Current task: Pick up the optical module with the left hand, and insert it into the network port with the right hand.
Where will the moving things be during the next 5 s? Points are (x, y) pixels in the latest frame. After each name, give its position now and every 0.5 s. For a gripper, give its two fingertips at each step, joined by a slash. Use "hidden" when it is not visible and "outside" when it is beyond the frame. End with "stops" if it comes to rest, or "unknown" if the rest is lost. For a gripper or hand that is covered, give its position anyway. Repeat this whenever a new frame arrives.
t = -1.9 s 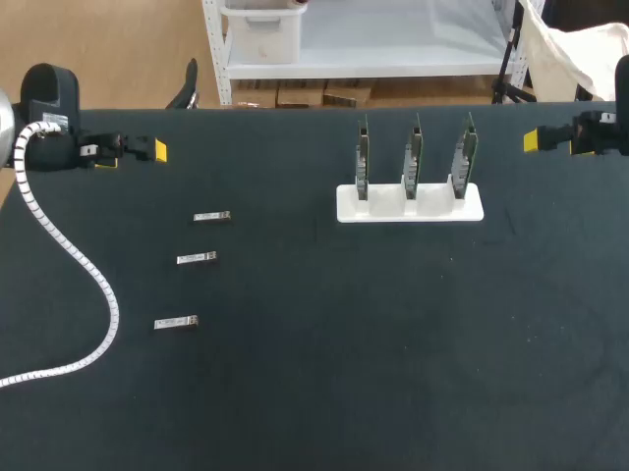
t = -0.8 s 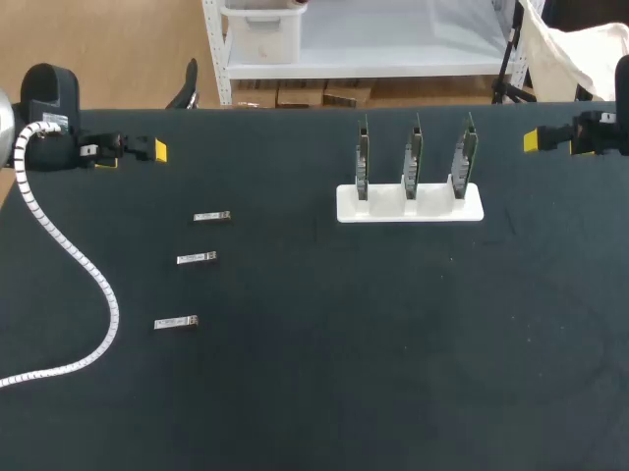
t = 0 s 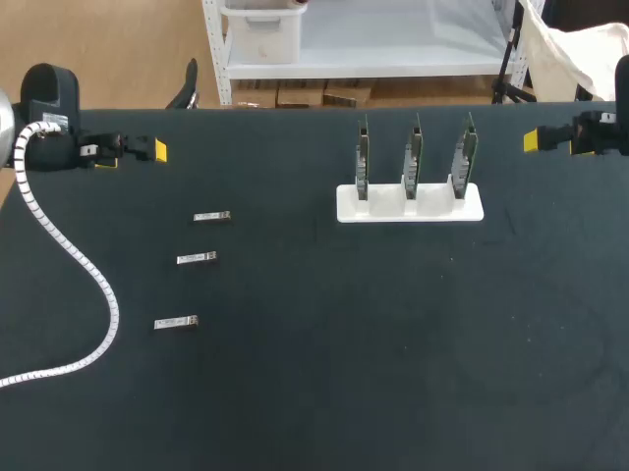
robot's left gripper: (116, 161)/(161, 155) (120, 160)/(165, 166) (136, 148)/(172, 178) (158, 155)/(182, 192) (155, 158)/(175, 198) (186, 169)/(185, 222) (184, 168)/(184, 215) (191, 182)/(195, 226) (192, 191)/(196, 232) (195, 195)/(196, 235) (199, 202)/(200, 241)

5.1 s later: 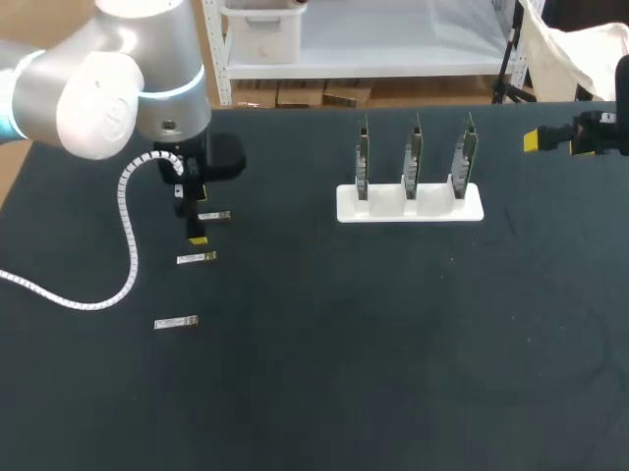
silver optical module: (212, 216) (212, 216) (212, 216) (213, 216) (217, 190) (228, 127) (225, 108) (271, 86) (328, 79) (359, 82) (364, 86)
robot's left gripper: (200, 201)/(200, 240) (198, 201)/(198, 241) (195, 203)/(197, 242) (196, 215)/(197, 231) (203, 213)/(203, 218) (221, 137)/(223, 141) (215, 119)/(217, 124) (259, 106)/(260, 112) (328, 89)/(330, 95) (363, 98)/(365, 103) (359, 99)/(360, 104)

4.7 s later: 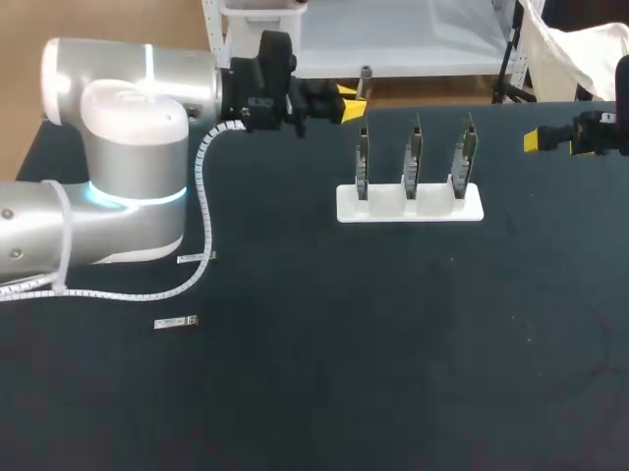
robot's left gripper: (360, 101)/(362, 106) (357, 100)/(358, 105) (363, 103)/(364, 108) (367, 108)/(368, 113) (365, 112)/(365, 117) stops
robot's right gripper: (529, 146)/(571, 149) (529, 146)/(571, 149) (529, 146)/(571, 149) (529, 146)/(571, 149) (529, 146)/(571, 149) (529, 146)/(571, 149) (529, 146)/(571, 149) (532, 129)/(574, 127) (501, 99)/(532, 78) (479, 90)/(499, 70) (468, 109)/(473, 79)

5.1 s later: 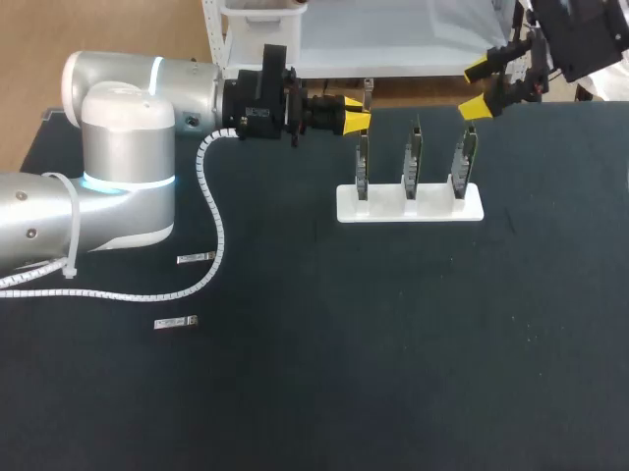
robot's right gripper: (463, 111)/(466, 78) (441, 107)/(440, 72) (411, 95)/(404, 65) (402, 95)/(395, 68) (398, 106)/(394, 74) (387, 105)/(381, 71) (377, 103)/(370, 72) (369, 101)/(362, 70) (370, 101)/(364, 71) (365, 105)/(361, 73) (365, 96)/(363, 80)

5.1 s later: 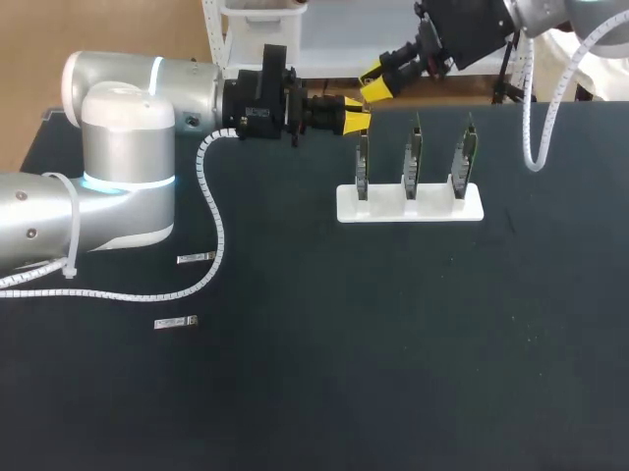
silver optical module: (367, 97) (367, 97) (367, 96) (371, 96) (375, 96) (378, 98) (381, 99) (382, 100) (383, 102) (378, 105) (369, 110)
robot's left gripper: (367, 114)/(368, 119) (367, 111)/(368, 121) (366, 99)/(369, 134) (357, 90)/(362, 127) (327, 113)/(335, 149) (332, 116)/(337, 154) (337, 116)/(339, 154) (339, 114)/(341, 151) stops
robot's right gripper: (364, 94)/(363, 83) (364, 91)/(364, 86) (365, 89)/(365, 84) (371, 88)/(371, 83) (376, 87)/(375, 82) (379, 87)/(379, 82) (381, 88)/(381, 83) (382, 90)/(381, 86) (383, 91)/(382, 86) (377, 94)/(376, 89) (366, 102)/(365, 96)

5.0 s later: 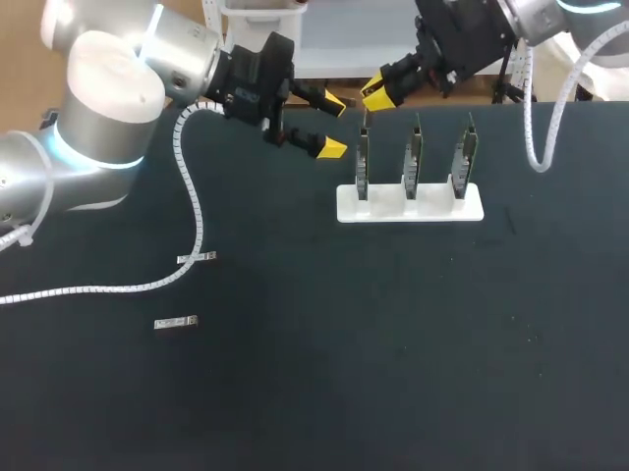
silver optical module: (369, 110) (367, 113) (365, 116) (365, 117) (366, 116) (366, 116) (365, 118) (365, 120) (365, 121) (364, 130) (364, 136)
robot's right gripper: (366, 102)/(365, 96) (362, 106)/(361, 100) (362, 108)/(361, 102) (363, 110)/(362, 104) (362, 106)/(361, 100) (363, 110)/(362, 104) (362, 106)/(362, 100) (363, 107)/(362, 101) (363, 111)/(362, 106) (363, 117)/(362, 110) (369, 123)/(365, 92)

